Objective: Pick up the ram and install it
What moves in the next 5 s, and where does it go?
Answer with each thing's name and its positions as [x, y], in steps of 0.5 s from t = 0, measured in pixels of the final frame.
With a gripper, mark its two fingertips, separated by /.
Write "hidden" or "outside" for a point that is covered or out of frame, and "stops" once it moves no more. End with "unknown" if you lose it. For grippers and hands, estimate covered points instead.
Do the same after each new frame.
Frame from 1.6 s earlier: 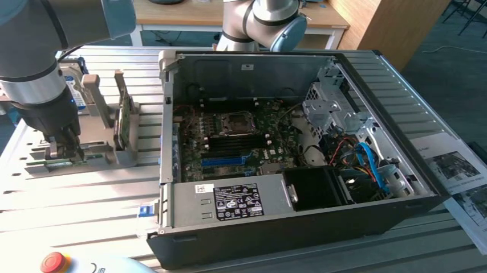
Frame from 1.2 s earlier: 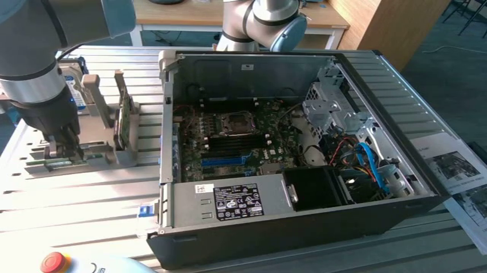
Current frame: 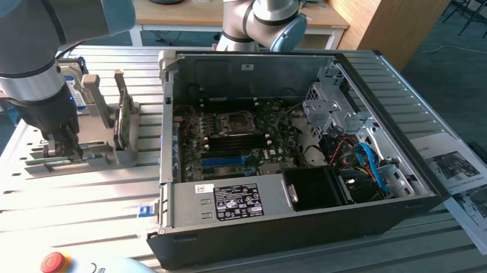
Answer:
green RAM stick: [65, 161] [64, 160] [63, 158] [62, 157] [61, 155] [59, 153] [56, 150] [54, 147] [51, 143] [48, 140] [45, 136]
gripper: [77, 156]/[77, 157] [76, 155]/[76, 156] [76, 155]/[75, 155] [74, 153]/[74, 154] [73, 151]/[73, 152] [72, 149]/[71, 150] [70, 146]/[70, 147] [68, 143]/[68, 144] [66, 140]/[65, 141] [63, 137]/[63, 137] [61, 133]/[61, 134]

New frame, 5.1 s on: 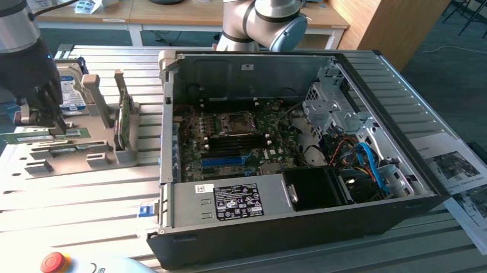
green RAM stick: [44, 136] [42, 133] [40, 130] [37, 126] [34, 121] [30, 117] [27, 111] [24, 107] [22, 103] [20, 100] [17, 96]
gripper: [61, 133]/[60, 133] [59, 130]/[59, 131] [57, 127]/[57, 128] [54, 123]/[54, 124] [51, 118]/[51, 119] [48, 113]/[48, 114] [45, 108]/[44, 109] [42, 104]/[41, 105] [39, 100]/[39, 101] [36, 96]/[36, 97] [34, 93]/[34, 93]

